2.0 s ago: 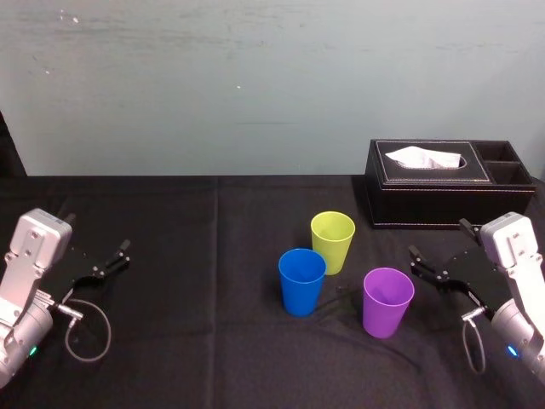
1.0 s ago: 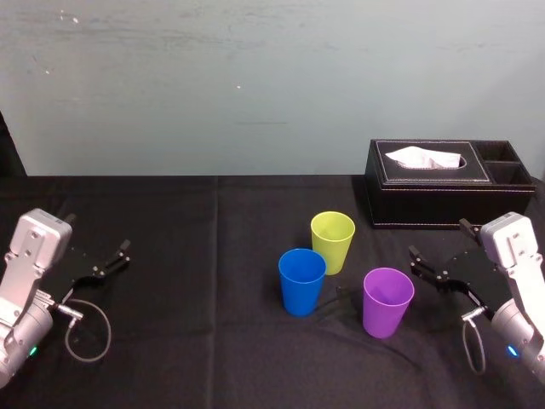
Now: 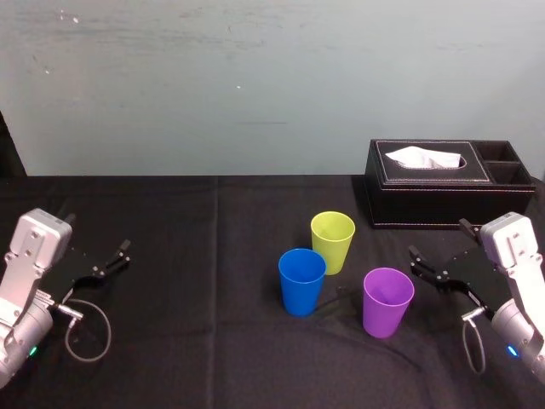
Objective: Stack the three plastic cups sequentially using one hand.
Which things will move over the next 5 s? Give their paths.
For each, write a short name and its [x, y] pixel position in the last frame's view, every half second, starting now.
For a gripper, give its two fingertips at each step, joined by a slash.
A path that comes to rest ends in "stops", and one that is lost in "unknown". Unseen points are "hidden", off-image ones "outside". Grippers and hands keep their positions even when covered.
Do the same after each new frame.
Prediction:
robot's right gripper: [413, 246]/[459, 223] [418, 242]/[466, 218] [441, 268]/[492, 247] [418, 333]/[467, 311] [386, 342]/[433, 319] [376, 331]/[424, 310] [366, 321]/[414, 302] [362, 313]/[409, 295] [358, 305]/[405, 288] stops

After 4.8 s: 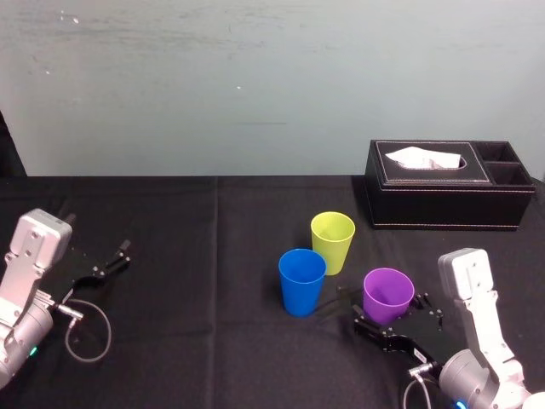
purple plastic cup: [387, 302] [387, 302] [386, 302] [385, 301] [389, 293] [392, 264] [382, 225] [367, 207] [358, 197] [351, 197] [345, 197]
robot's right gripper: [356, 308]/[402, 292] [355, 306]/[400, 291] [355, 306]/[400, 291] [361, 303]/[394, 292] [364, 299]/[397, 287] [369, 263]/[403, 252] [355, 224]/[388, 214] [341, 207]/[373, 195] [333, 198]/[366, 187] [329, 197]/[360, 186] [322, 200]/[352, 190]

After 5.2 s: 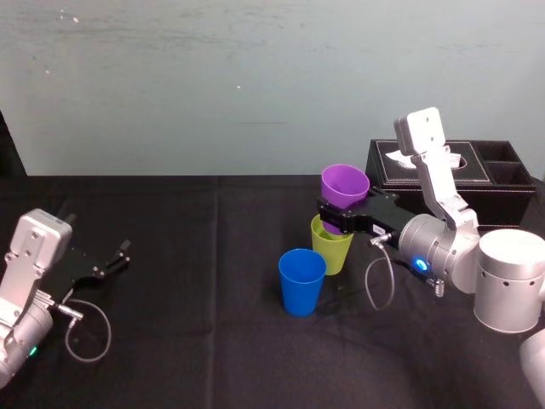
purple plastic cup: [343, 198] [340, 204] [339, 206] [338, 208] [336, 220] [332, 236] stops
robot's right gripper: [320, 200]/[350, 190] [317, 206]/[347, 196] [317, 209]/[347, 197] [317, 210]/[347, 199] [313, 212]/[352, 197] [312, 212]/[354, 197] [323, 210]/[368, 193] [339, 275]/[384, 256] [325, 321]/[367, 296] [309, 322]/[350, 296] [302, 316]/[343, 292]

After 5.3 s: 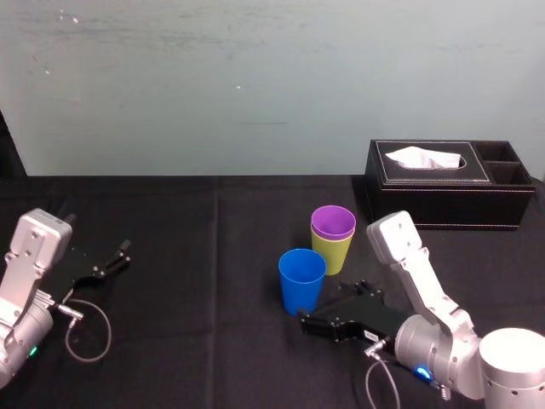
blue plastic cup: [301, 281] [301, 281] [301, 281] [301, 281] [301, 281] [301, 281] [301, 281] [301, 282] [306, 265] [311, 249] [315, 232]
robot's right gripper: [299, 310]/[339, 286] [291, 307]/[332, 282] [290, 301]/[330, 277] [285, 299]/[325, 275] [280, 298]/[320, 274] [278, 298]/[317, 274] [276, 296]/[316, 272] [280, 294]/[312, 275] [282, 293]/[310, 276] [289, 284]/[319, 267] [296, 243]/[326, 227]

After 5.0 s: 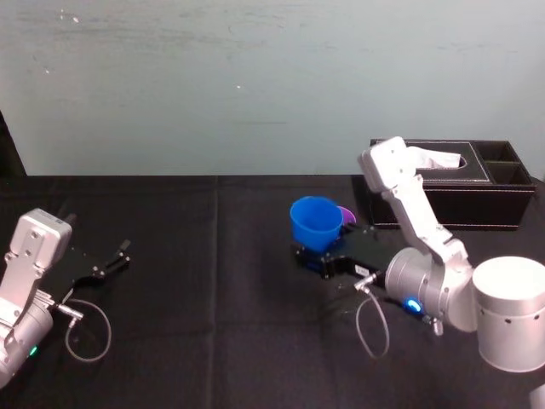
blue plastic cup: [315, 232] [332, 200] [341, 188] [342, 189] [340, 193] [339, 199] [337, 204] [334, 216] [333, 228] stops
robot's right gripper: [296, 243]/[326, 227] [312, 210]/[343, 195] [322, 197]/[352, 184] [321, 198]/[351, 185] [320, 201]/[350, 189] [319, 206]/[349, 195] [317, 213]/[346, 202] [316, 214]/[345, 203] [311, 217]/[352, 200] [314, 210]/[356, 194] [347, 192]/[395, 178]

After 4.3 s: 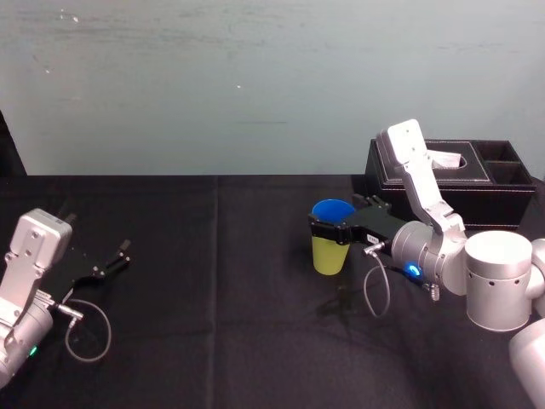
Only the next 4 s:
robot's right gripper: [311, 217]/[352, 200] [328, 190]/[374, 175] [382, 222]/[434, 215] [389, 255]/[441, 249] [389, 252]/[441, 246] stops

